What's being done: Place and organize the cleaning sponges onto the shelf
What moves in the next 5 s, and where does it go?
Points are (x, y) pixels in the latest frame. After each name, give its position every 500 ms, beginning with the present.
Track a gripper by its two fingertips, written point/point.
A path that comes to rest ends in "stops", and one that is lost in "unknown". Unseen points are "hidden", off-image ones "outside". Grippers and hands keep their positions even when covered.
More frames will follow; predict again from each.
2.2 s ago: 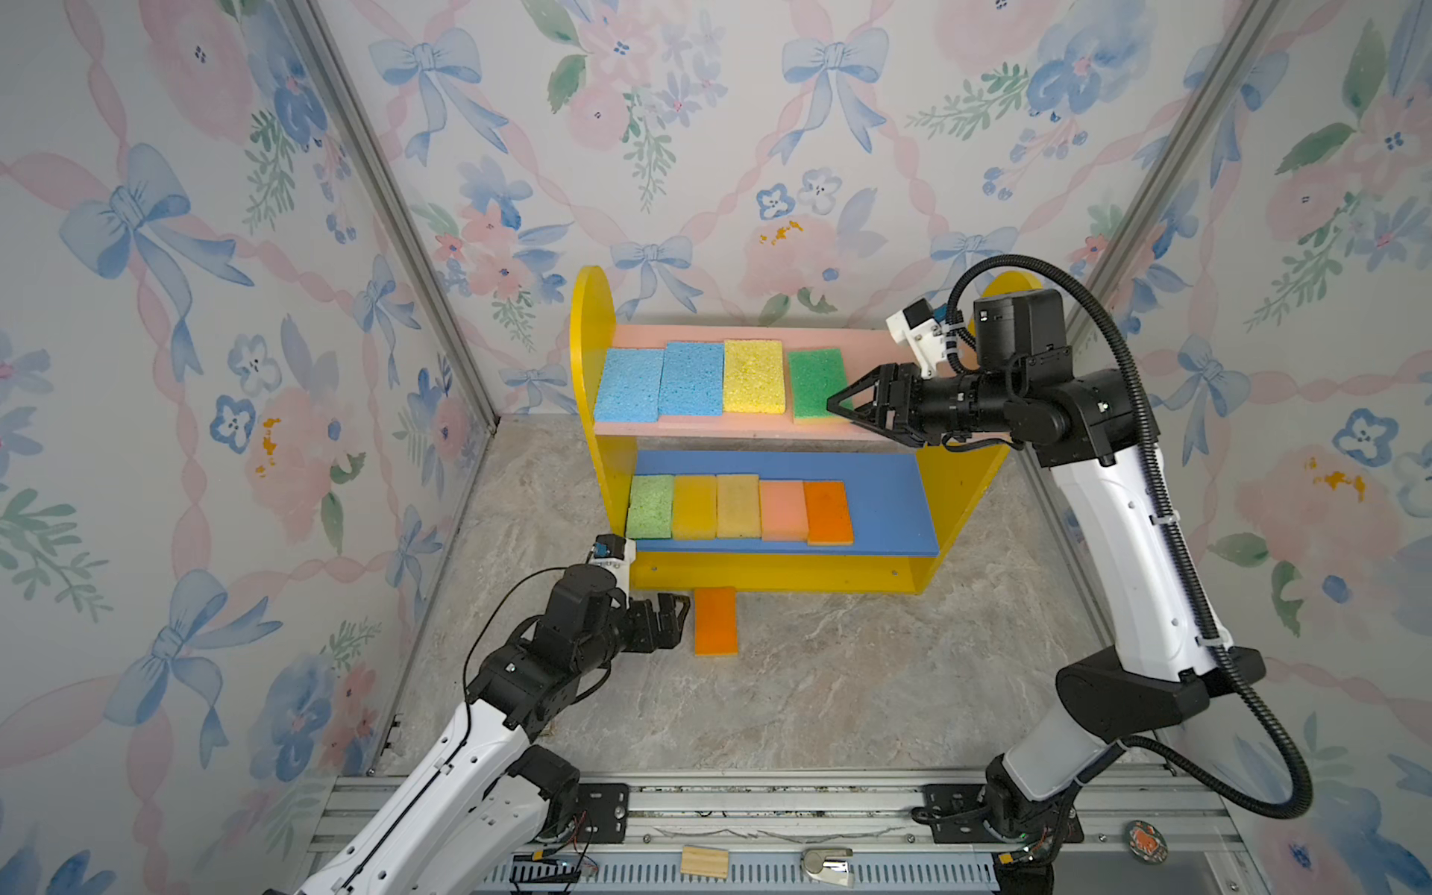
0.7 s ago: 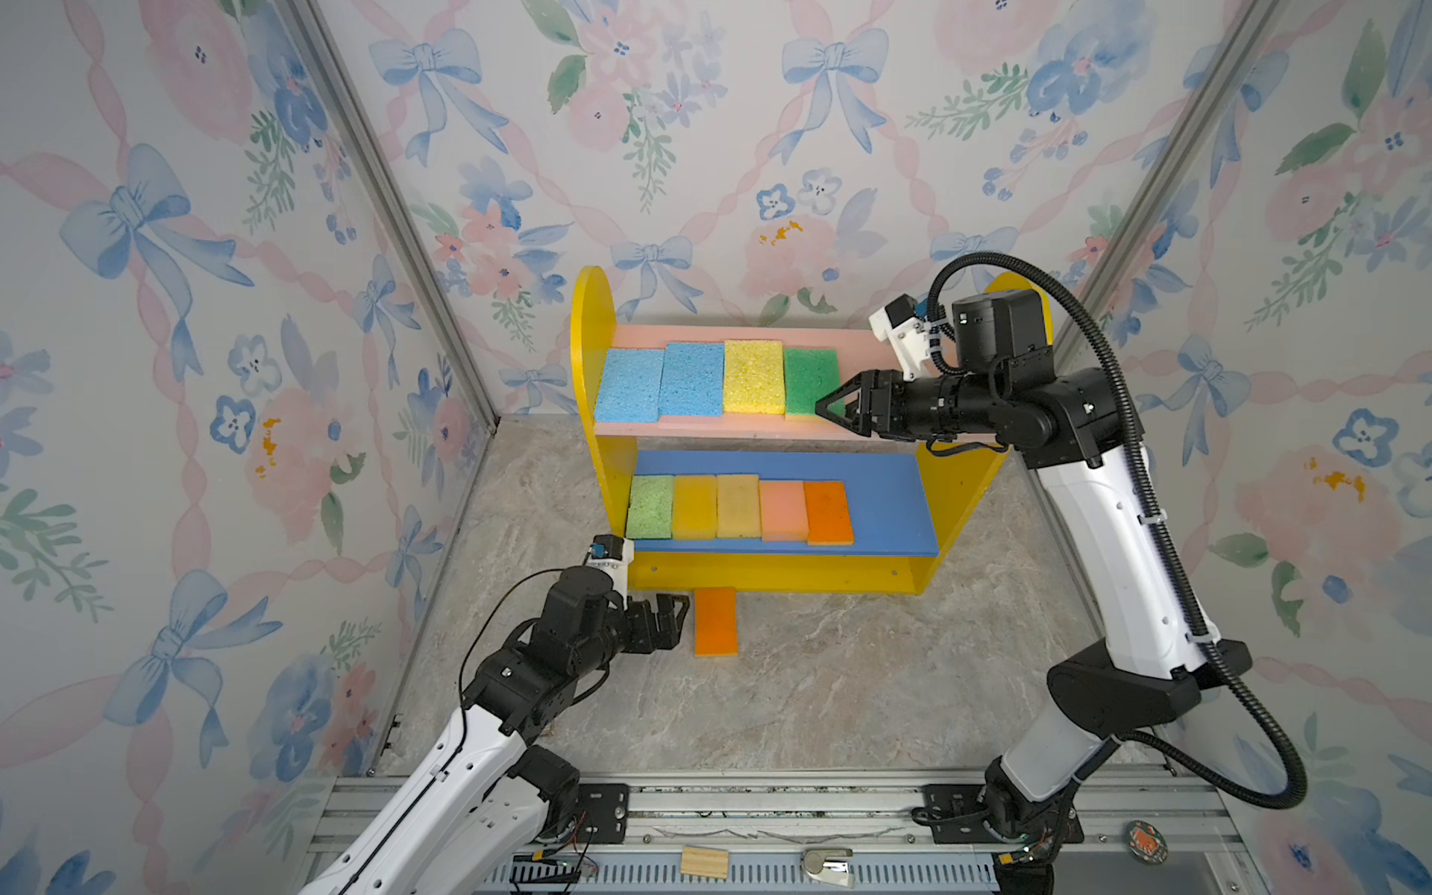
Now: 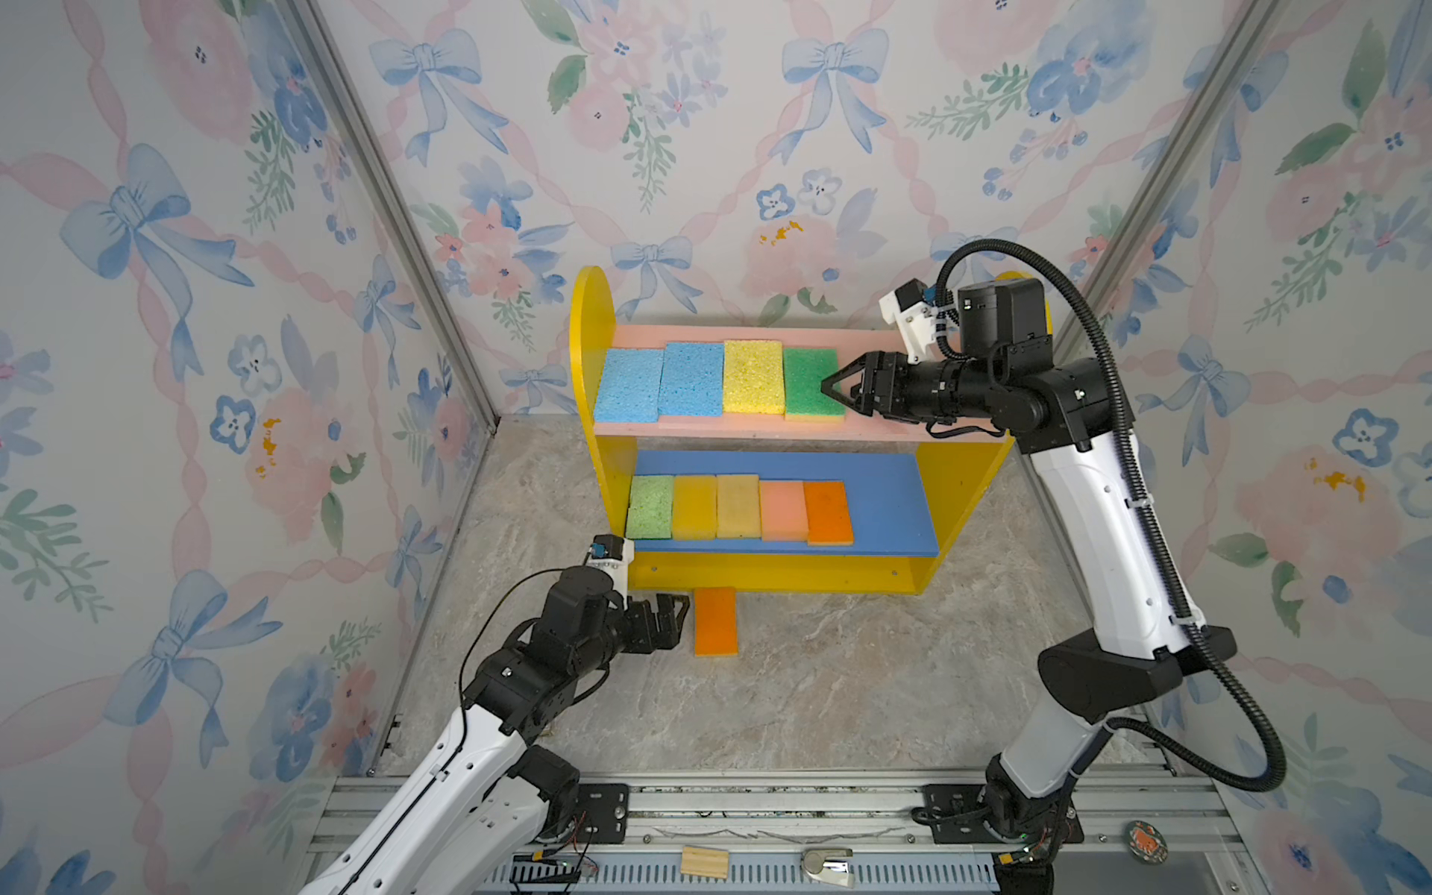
orange sponge: (714, 620) (714, 620) (714, 620) (714, 620) (714, 620) (714, 620) (717, 622) (729, 607) (734, 597) stops
robot's left gripper: (635, 601)/(687, 600) (636, 601)/(687, 600) (641, 604)/(692, 604) (660, 621)/(711, 622) (684, 651)/(722, 648) (693, 643)/(709, 640) (702, 647)/(702, 646) (717, 637)/(717, 637) stops
robot's right gripper: (824, 387)/(852, 393) (808, 371)/(835, 379) (842, 388)/(871, 398) (896, 567)/(925, 571) (876, 644)/(913, 654) (878, 644)/(915, 651) (874, 641)/(912, 651) (823, 657)/(862, 660) (767, 645)/(794, 642) (740, 633)/(762, 631) (743, 628)/(746, 628)

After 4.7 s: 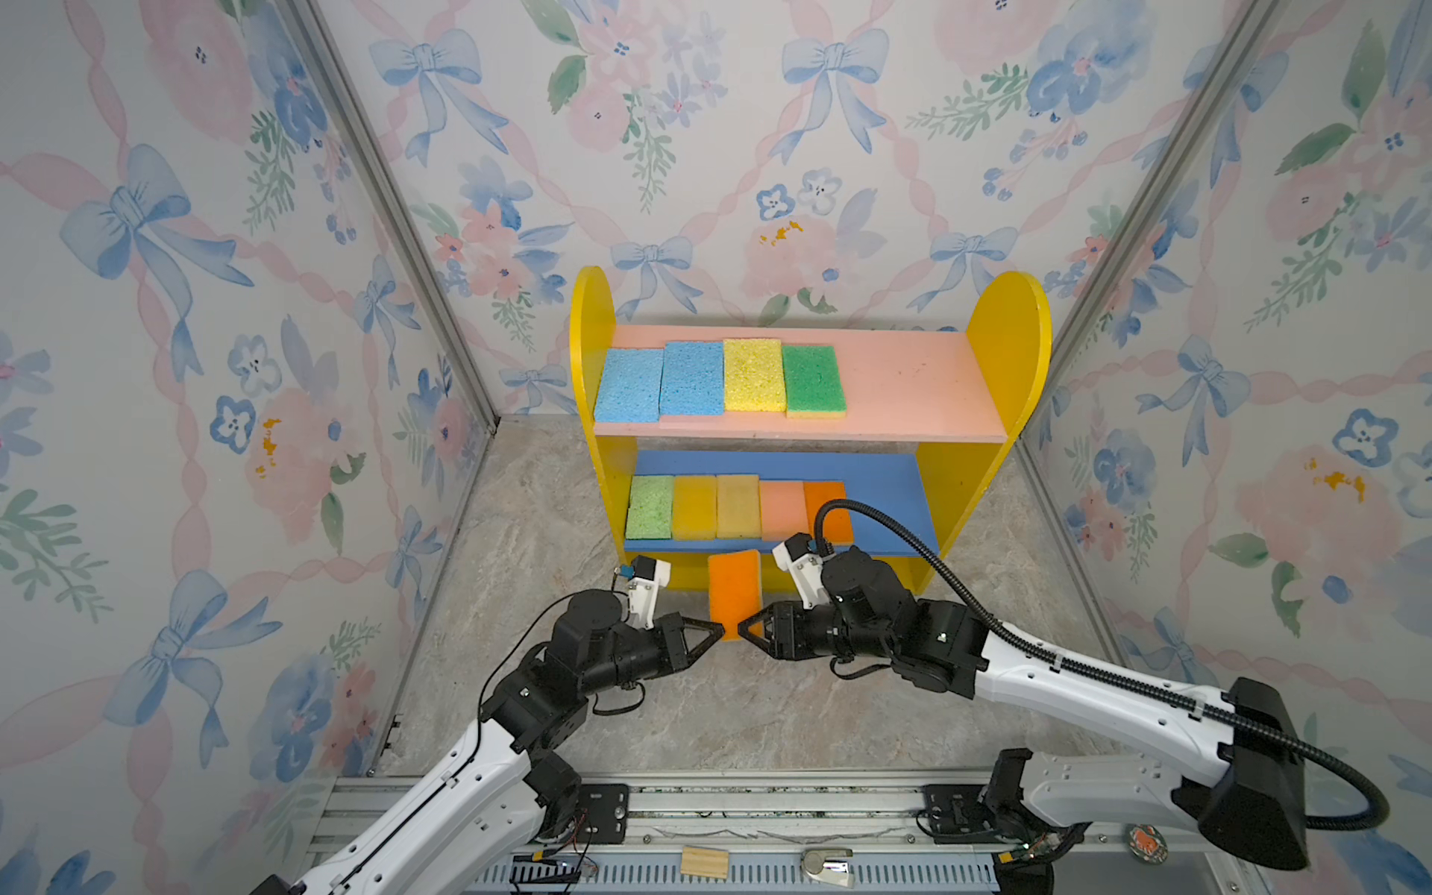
orange sponge: (736, 595) (754, 588) (817, 544) (895, 449) (895, 392) (884, 378) (895, 385) (888, 383) (868, 376) stops
robot's left gripper: (721, 630)/(721, 630) (709, 634)/(732, 626) (662, 598)/(705, 595) (640, 597)/(689, 595) stops
robot's right gripper: (739, 630)/(754, 629) (751, 624)/(753, 624) (836, 623)/(839, 622) (966, 495)/(975, 493) (904, 429)/(910, 430) (891, 402)/(907, 406) (899, 403)/(929, 411) (898, 395)/(920, 401) (878, 388)/(897, 392) (877, 390)/(896, 393) (884, 401)/(901, 403)

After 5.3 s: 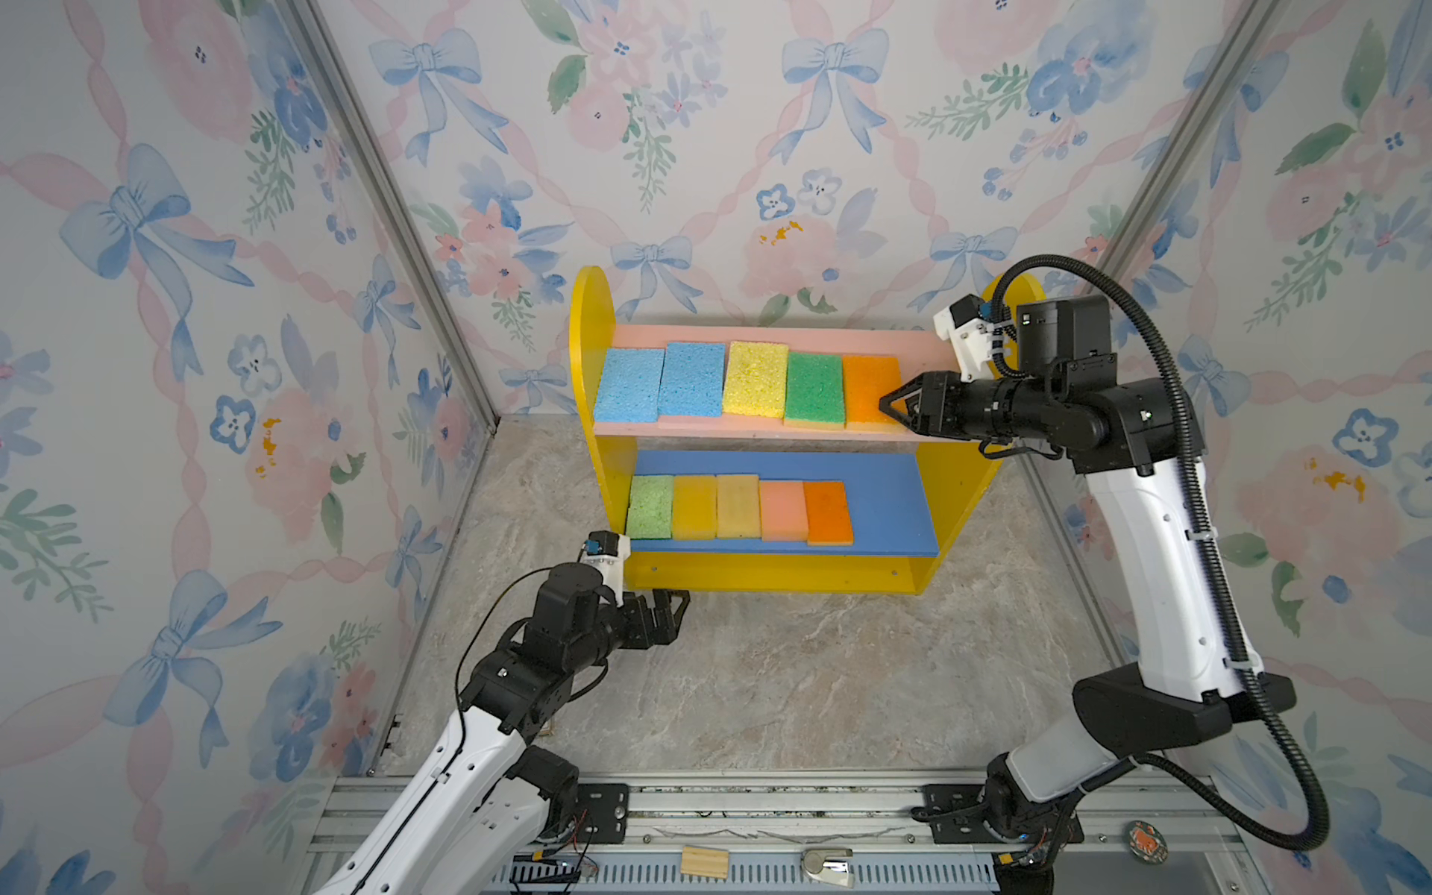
robot's left gripper: (638, 597)/(687, 595) (638, 597)/(687, 595) (638, 597)/(687, 595) (637, 596)/(687, 594) (630, 593)/(681, 591) (567, 595)/(622, 574) (493, 580)/(548, 541) (486, 573)/(538, 537) (487, 562)/(542, 532) (493, 562)/(549, 537) (522, 544)/(576, 528)
robot's right gripper: (880, 404)/(900, 408) (869, 402)/(899, 407) (875, 398)/(911, 404) (920, 463)/(957, 466) (942, 586)/(999, 589) (1001, 569)/(1072, 589) (1018, 519)/(1080, 547) (970, 528)/(1026, 545) (943, 523)/(1000, 530) (935, 527)/(989, 533) (927, 537)/(980, 540)

